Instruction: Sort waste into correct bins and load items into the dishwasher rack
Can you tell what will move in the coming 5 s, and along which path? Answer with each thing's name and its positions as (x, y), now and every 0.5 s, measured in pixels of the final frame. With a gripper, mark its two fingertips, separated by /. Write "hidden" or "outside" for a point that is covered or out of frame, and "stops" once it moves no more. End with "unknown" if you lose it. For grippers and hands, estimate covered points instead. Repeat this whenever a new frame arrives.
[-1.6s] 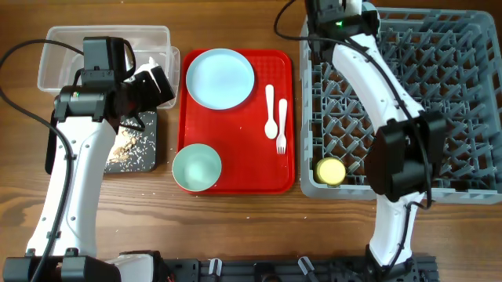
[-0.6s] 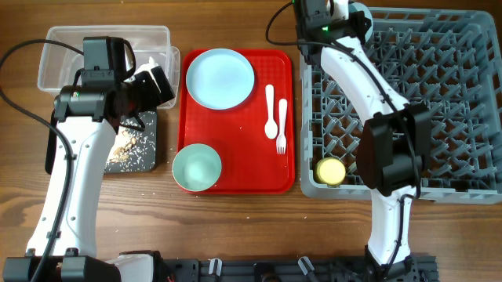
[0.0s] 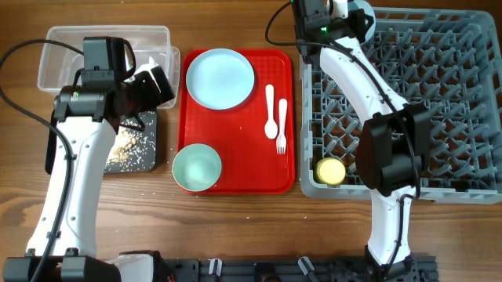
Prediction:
light blue bowl: (357, 20) (351, 25) (346, 29) (338, 37) (329, 49) (326, 51) (326, 51) (326, 51) (326, 51) (326, 51) hidden
mint green bowl: (197, 167) (197, 167) (197, 167) (197, 167) (197, 167) (197, 167) (197, 167) (197, 167) (200, 160) (234, 128) (313, 59)
robot's right gripper: (371, 19)/(371, 19) (369, 23)/(370, 23) (357, 25)/(361, 23) (344, 29)/(355, 23) (323, 42)/(344, 27) (288, 53)/(320, 34) (232, 89)/(259, 81) (214, 157)/(234, 154) (220, 156)/(231, 156) (230, 152)/(230, 152) (351, 64)/(351, 64)

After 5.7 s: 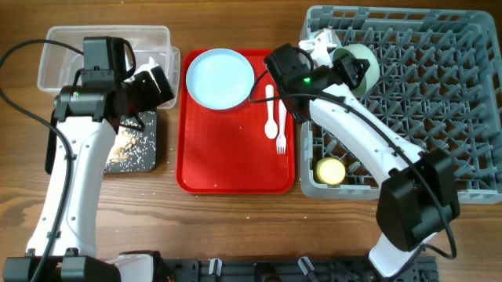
mint green bowl: (357, 70) (352, 85) (357, 82) (355, 83) (343, 95) (332, 108) stops
light blue plate: (220, 78) (220, 78) (220, 78) (220, 78) (220, 78) (220, 78) (220, 78) (220, 78) (220, 78) (259, 55) (298, 32)
robot's right gripper: (366, 64)/(367, 64) (362, 78)/(362, 78) (365, 78)/(366, 78) (363, 77)/(364, 77) (354, 91)/(355, 90) (328, 111)/(350, 90) (291, 94)/(323, 72) (228, 69)/(260, 62) (241, 80)/(256, 84) (247, 99)/(248, 99) (262, 87)/(262, 87)

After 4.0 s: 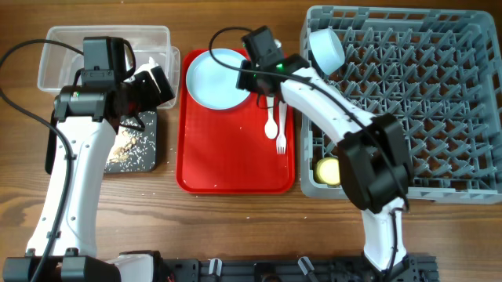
light blue plate: (220, 78) (259, 55) (298, 32) (337, 9) hidden (373, 52) stops
robot's right gripper: (241, 80)/(256, 84) (247, 99)/(248, 99) (262, 87)/(262, 87) (402, 5)/(403, 5) (423, 24)/(423, 24) (399, 35)/(410, 33) (368, 29)/(413, 21) (286, 33)/(317, 32) (262, 115)/(285, 118) (260, 108)/(278, 111) (266, 112)/(270, 113)

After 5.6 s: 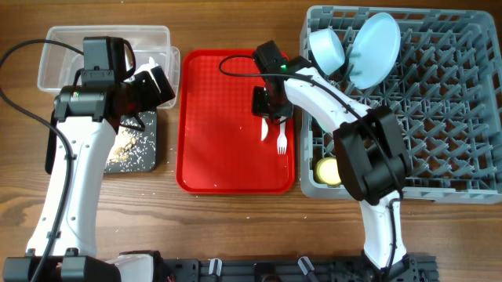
white plastic spoon: (265, 114) (344, 72) (354, 104) (364, 137) (366, 143) hidden hidden hidden (366, 143) stops
white plastic fork: (282, 127) (282, 127) (282, 127) (282, 127) (282, 127) (282, 127) (282, 127) (279, 127) (267, 128) (264, 128) (262, 127)
robot's right gripper: (264, 114)/(265, 114) (344, 57)/(346, 57) (390, 103)/(392, 103) (368, 114)/(385, 115) (299, 75)/(332, 71) (247, 102)/(285, 94) (241, 117)/(271, 115) (254, 119)/(282, 122) (259, 126)/(286, 128) (268, 127)/(269, 127) (259, 128)/(261, 128)

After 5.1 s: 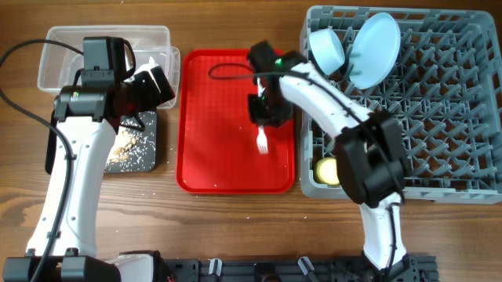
white plastic fork: (261, 127) (342, 100) (370, 129) (354, 136) stops
robot's left gripper: (130, 103)/(167, 86) (130, 103)/(168, 86) (130, 103)/(167, 86) (130, 103)/(168, 86) (130, 103)/(167, 86) (130, 103)/(167, 86) (130, 103)/(168, 86) (130, 103)/(168, 86) (130, 103)/(168, 86) (130, 103)/(167, 86) (111, 91)/(152, 78)
robot's right gripper: (261, 123)/(263, 123) (346, 89)/(349, 89) (371, 120)/(375, 120) (359, 112)/(384, 113) (359, 73)/(410, 76) (387, 56)/(442, 60) (364, 127)/(408, 127) (355, 143)/(395, 142) stops

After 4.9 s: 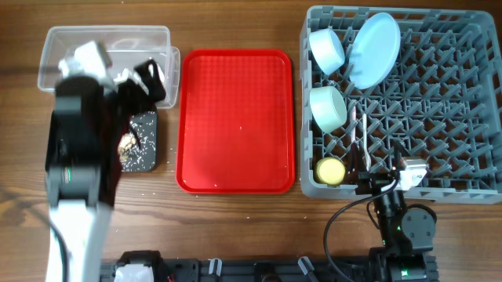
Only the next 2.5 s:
robot's left gripper: (113, 80)/(154, 65) (113, 128)/(152, 121) (116, 141)/(155, 137) (130, 152)/(166, 146) stops

